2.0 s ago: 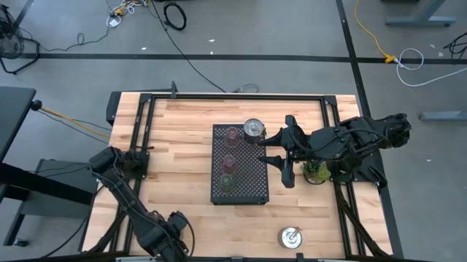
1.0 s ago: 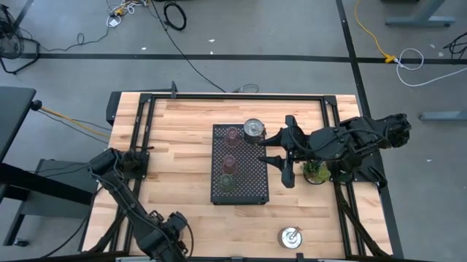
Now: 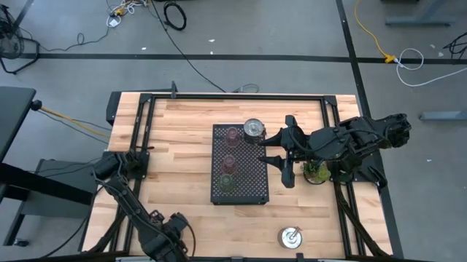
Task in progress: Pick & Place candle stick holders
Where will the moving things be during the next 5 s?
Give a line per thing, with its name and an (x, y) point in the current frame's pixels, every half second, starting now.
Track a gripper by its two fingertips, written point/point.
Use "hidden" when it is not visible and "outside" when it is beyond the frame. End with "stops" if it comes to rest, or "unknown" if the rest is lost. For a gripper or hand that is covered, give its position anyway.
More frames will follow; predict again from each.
robot's left gripper: (163, 226)/(176, 243) (169, 221)/(181, 238) (171, 221)/(184, 238) (172, 227)/(185, 244) (171, 228)/(182, 246) (169, 229)/(179, 249) (173, 229)/(183, 249) (178, 234)/(186, 254) (177, 236)/(185, 254) (176, 233)/(184, 251) (178, 231)/(187, 250)

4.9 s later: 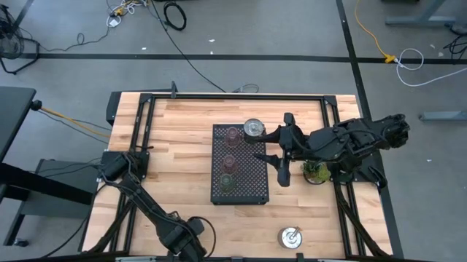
clear glass holder with silver top: hidden hidden hidden hidden hidden (194, 201) (201, 191) (208, 181) (210, 174) (208, 174) (207, 176)
robot's left gripper: (177, 232)/(186, 250) (183, 232)/(193, 251) (182, 232)/(192, 249) (175, 225)/(186, 242) (170, 208)/(181, 225) (179, 190)/(187, 208) (189, 181)/(197, 197) (193, 173)/(201, 189) stops
robot's right gripper: (253, 155)/(255, 140) (251, 154)/(259, 128) (252, 154)/(259, 129) (254, 141)/(265, 118) (244, 156)/(254, 131) (241, 181)/(244, 156) (226, 190)/(230, 164) (215, 198)/(218, 172) (206, 198)/(210, 174) (205, 189)/(210, 165) (201, 189)/(206, 165)

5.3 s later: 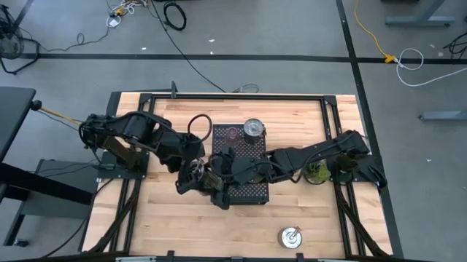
clear glass holder with silver top: (206, 176) (205, 176) (205, 176) (205, 176) (206, 173) (217, 163) (246, 145) (263, 149) (263, 156) (260, 156) (256, 155)
robot's left gripper: (194, 170)/(199, 187) (193, 171)/(199, 187) (193, 170)/(199, 187) (192, 170)/(198, 186) (193, 169)/(198, 186) (192, 167)/(197, 185) (186, 147)/(192, 165) (189, 127)/(198, 146) (191, 112)/(204, 130) (201, 117)/(214, 136) (205, 118)/(218, 138)
robot's right gripper: (198, 189)/(203, 166) (194, 192)/(199, 169) (193, 187)/(198, 168) (194, 187)/(198, 167) (197, 186)/(201, 166) (210, 181)/(214, 161) (238, 153)/(246, 134) (265, 153)/(269, 137) (261, 167)/(262, 150) (255, 163)/(257, 149) (251, 161)/(255, 147)

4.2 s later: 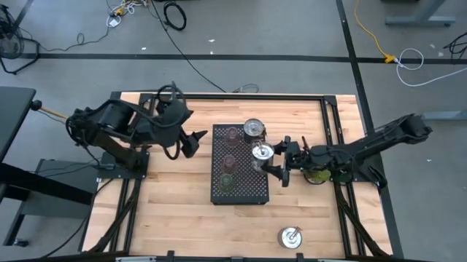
clear glass holder with silver top: (262, 156) (258, 155) (254, 154) stops
robot's left gripper: (194, 113)/(207, 131) (205, 119)/(218, 139) stops
robot's right gripper: (260, 166)/(262, 150) (252, 164)/(255, 149) (251, 162)/(254, 147) (248, 162)/(251, 148) (248, 164)/(252, 149) (248, 164)/(252, 148) (248, 162)/(253, 146) (248, 163)/(253, 146) (251, 160)/(256, 143) (261, 160)/(264, 141) (287, 194)/(279, 177)

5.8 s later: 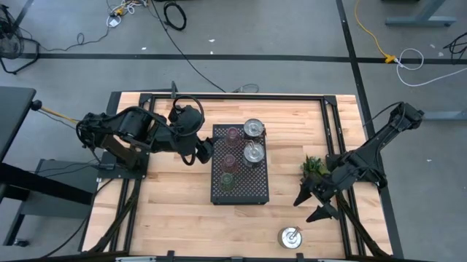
robot's left gripper: (205, 120)/(219, 137) (205, 120)/(219, 137) (205, 120)/(219, 137) (205, 120)/(219, 137) (213, 121)/(225, 139) (218, 117)/(230, 137) (219, 117)/(231, 136) (220, 118)/(232, 138) stops
robot's right gripper: (306, 222)/(294, 206) (309, 225)/(298, 210) (315, 228)/(304, 210) (306, 220)/(298, 201) (321, 228)/(308, 209) (318, 228)/(305, 210) (319, 233)/(305, 214) (312, 234)/(301, 214) (307, 242)/(295, 222) (300, 241)/(289, 221) (301, 241)/(291, 221)

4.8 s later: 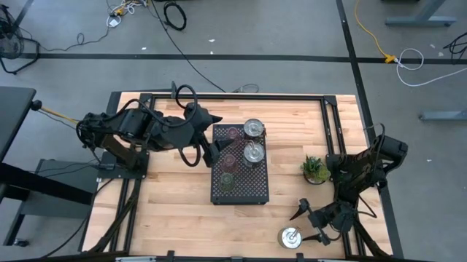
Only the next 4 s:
robot's right gripper: (300, 241)/(290, 221) (301, 241)/(291, 221) (299, 237)/(291, 217) (301, 240)/(291, 220) (303, 242)/(292, 222) (307, 247)/(295, 228) (301, 245)/(289, 226) (295, 252)/(283, 232) (291, 255)/(280, 234)

